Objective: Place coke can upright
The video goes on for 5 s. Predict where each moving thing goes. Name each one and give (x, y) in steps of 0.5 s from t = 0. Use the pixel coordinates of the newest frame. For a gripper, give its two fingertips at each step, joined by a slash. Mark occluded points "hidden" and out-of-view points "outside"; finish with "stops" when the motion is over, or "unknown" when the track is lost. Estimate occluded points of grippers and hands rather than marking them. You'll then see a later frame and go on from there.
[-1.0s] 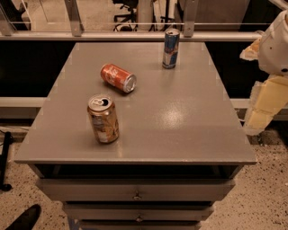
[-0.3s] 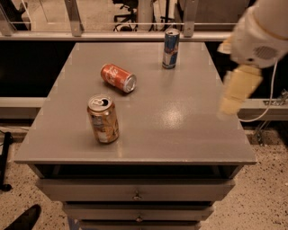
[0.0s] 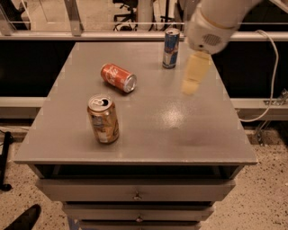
red coke can: (118, 78) (118, 78) (118, 78) (118, 78) (118, 78) (119, 77) (120, 75) (120, 70) (124, 60) (142, 54) (165, 61)
robot gripper: (187, 97)/(186, 41) (146, 87)/(152, 40) (121, 82)/(133, 41) (108, 80)/(125, 45) (104, 83)/(129, 53) (103, 84)/(129, 61) (107, 79)/(119, 66) (107, 73)/(117, 61) (111, 62)/(120, 50) (130, 55)/(137, 43) (156, 63)/(162, 51)

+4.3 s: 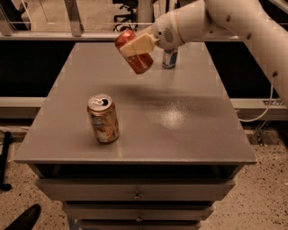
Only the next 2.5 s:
red coke can: (134, 52) (157, 59) (181, 66) (198, 72) (201, 76) (202, 79)
robot gripper: (122, 53)/(129, 41) (148, 61)/(154, 48) (174, 69)/(178, 56) (192, 75)/(196, 62) (196, 78)/(200, 66) (198, 80)/(202, 69)

